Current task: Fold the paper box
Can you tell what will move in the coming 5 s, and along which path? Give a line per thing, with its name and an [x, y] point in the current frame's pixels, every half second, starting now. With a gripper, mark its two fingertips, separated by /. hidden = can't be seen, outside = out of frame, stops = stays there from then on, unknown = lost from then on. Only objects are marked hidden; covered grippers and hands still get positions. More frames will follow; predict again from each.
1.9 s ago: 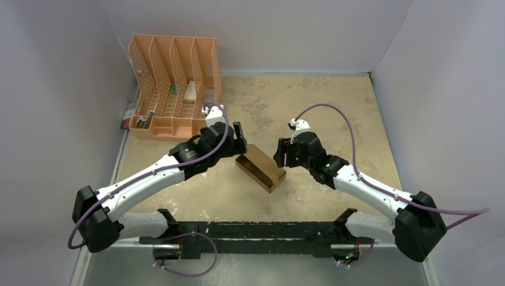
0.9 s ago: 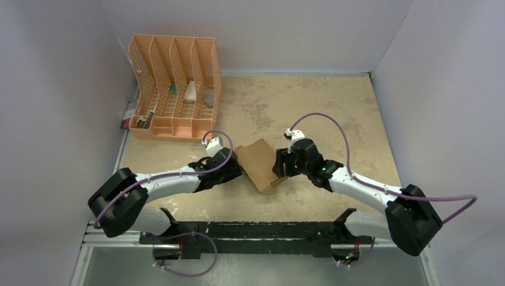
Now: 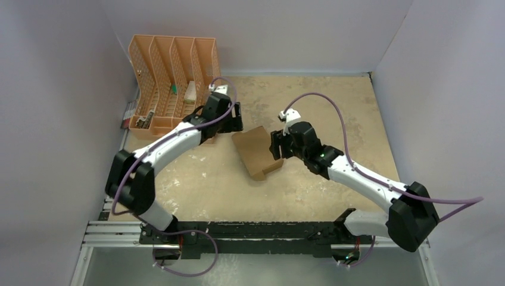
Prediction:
brown cardboard box: [257, 152] [256, 152] [251, 150] [250, 149] [249, 149] [249, 147] [247, 147] [244, 149] [242, 152] stops
robot's left gripper: [223, 127]/[241, 125] [234, 136]/[247, 138] [222, 151]/[237, 150] [216, 139]/[233, 138] [204, 141]/[221, 138] [200, 140]/[217, 137] [195, 127]/[213, 125] [190, 116]/[210, 114] [197, 126]/[216, 127] [199, 129]/[216, 133] [206, 134]/[219, 137]
robot's right gripper: [271, 148]/[284, 143] [271, 167]/[283, 166] [270, 154]/[283, 149] [263, 160]/[277, 141] [255, 175]/[259, 160] [257, 161]/[258, 154] [252, 152]/[252, 152] [256, 144]/[256, 144] [254, 147]/[256, 143] [267, 143]/[275, 134] [266, 151]/[272, 147]

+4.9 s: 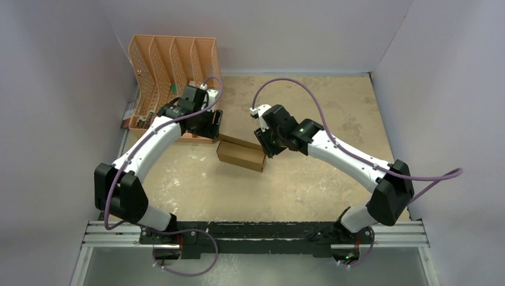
robot's left gripper: [205, 133]/[218, 136] [212, 135]/[220, 138] [219, 136]/[220, 137] [215, 140]/[217, 140] [215, 137]/[216, 137] [216, 143]/[217, 143] [218, 144]/[219, 143] [219, 148]/[220, 148] [218, 152]/[220, 152] [220, 152]/[221, 151] [219, 153]/[224, 152]
robot's right gripper: [266, 150]/[273, 145] [271, 150]/[271, 150] [270, 150]/[270, 150] [266, 148]/[266, 148] [264, 146]/[264, 146] [265, 144]/[265, 144] [266, 141]/[266, 141] [267, 145]/[267, 145] [264, 150]/[275, 149] [267, 133]/[279, 136] [265, 144]/[273, 148]

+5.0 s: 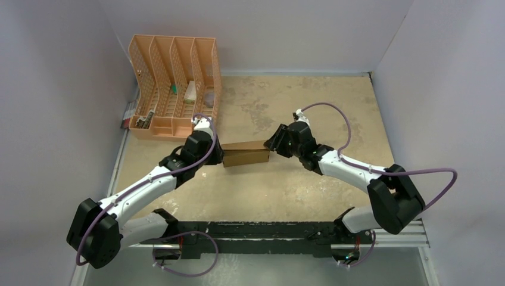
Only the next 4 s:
brown cardboard box: [245, 153] [245, 153] [244, 153] [243, 153] [244, 155] [248, 160] [251, 164] stops
robot's left gripper: [219, 153]/[224, 152] [211, 146]/[226, 142] [216, 150]/[219, 148] [217, 155]/[220, 153] [216, 155]/[219, 152] [217, 169]/[223, 166] [200, 164]/[218, 154] [142, 133]/[167, 117] [99, 137]/[128, 117]
robot's right gripper: [266, 144]/[273, 148] [264, 144]/[272, 146] [263, 144]/[270, 146] [263, 148]/[268, 149] [263, 149]/[267, 149] [271, 170]/[275, 169] [281, 164]/[297, 163] [321, 133]/[346, 138] [363, 122]/[392, 133]

